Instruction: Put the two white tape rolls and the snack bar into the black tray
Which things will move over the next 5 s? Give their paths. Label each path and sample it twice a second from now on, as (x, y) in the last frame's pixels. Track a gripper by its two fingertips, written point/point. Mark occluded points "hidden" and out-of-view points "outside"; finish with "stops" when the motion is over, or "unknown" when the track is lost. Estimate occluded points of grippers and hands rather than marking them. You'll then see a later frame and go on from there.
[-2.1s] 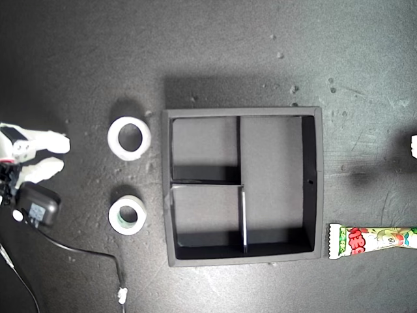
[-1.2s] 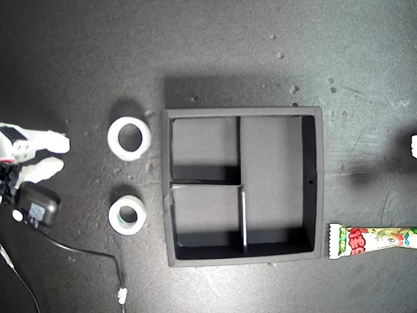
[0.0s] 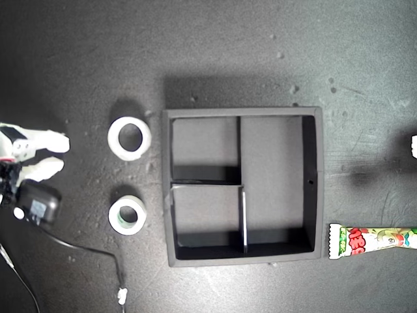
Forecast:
larger white tape roll: (129, 138) (129, 138) (129, 138) (128, 139) (125, 139) (141, 122) (201, 136) (221, 148) (217, 148) (212, 148) (210, 149)
colourful wrapped snack bar: (396, 239) (396, 239) (396, 239) (396, 239) (396, 239) (396, 239) (396, 239) (396, 239) (397, 238) (397, 238) (397, 229)
left gripper: (68, 145)/(62, 164) (96, 167)/(91, 177) (118, 149)/(109, 155) (123, 132)/(111, 138) (125, 138)/(110, 143) (142, 123)/(126, 128) (201, 138)/(183, 143) (195, 152)/(181, 154) (149, 157)/(139, 154) (103, 163)/(97, 153) (96, 177)/(87, 171)
right gripper: (412, 142)/(413, 151) (403, 146)/(404, 155) (393, 152)/(393, 160) (391, 147)/(390, 158) (391, 138)/(390, 152) (407, 100)/(401, 117) (408, 152)/(405, 176) (400, 191)/(399, 217) (396, 205)/(398, 228) (392, 219)/(398, 240) (392, 217)/(395, 237)

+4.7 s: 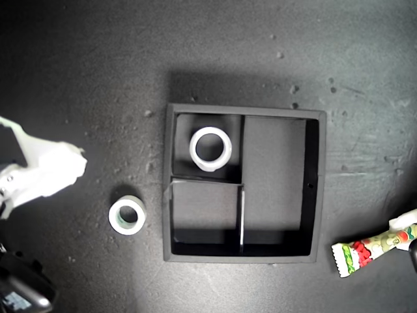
smaller white tape roll: (128, 215) (128, 215) (128, 215) (126, 213) (131, 211) (170, 217) (209, 223) (205, 223) (199, 223) stops
colourful wrapped snack bar: (397, 238) (397, 224) (396, 209) (395, 187) (386, 166) (350, 166) (314, 166) (308, 162) (276, 169) (265, 172) (265, 172)
left gripper: (85, 165)/(81, 153) (103, 186)/(91, 182) (122, 206)/(101, 211) (127, 212)/(107, 221) (132, 210)/(117, 220) (171, 216)/(156, 225) (210, 222)/(195, 230) (207, 222)/(191, 229) (138, 158)/(127, 171) (86, 139)/(82, 153) (75, 139)/(72, 152)
right gripper: (390, 224)/(397, 245) (394, 212)/(394, 232) (397, 199)/(390, 220) (394, 177)/(393, 197) (379, 155)/(390, 175) (338, 162)/(349, 176) (297, 169)/(307, 177) (288, 169)/(299, 175) (295, 166)/(306, 172) outside outside

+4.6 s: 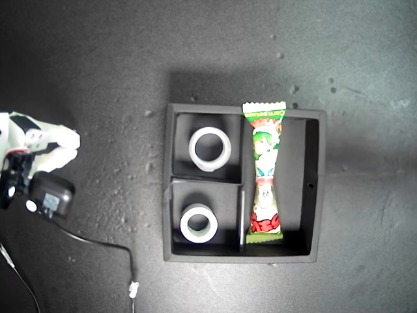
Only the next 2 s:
left gripper: (79, 140)/(76, 153) (74, 139)/(71, 152) (68, 139)/(67, 151) stops

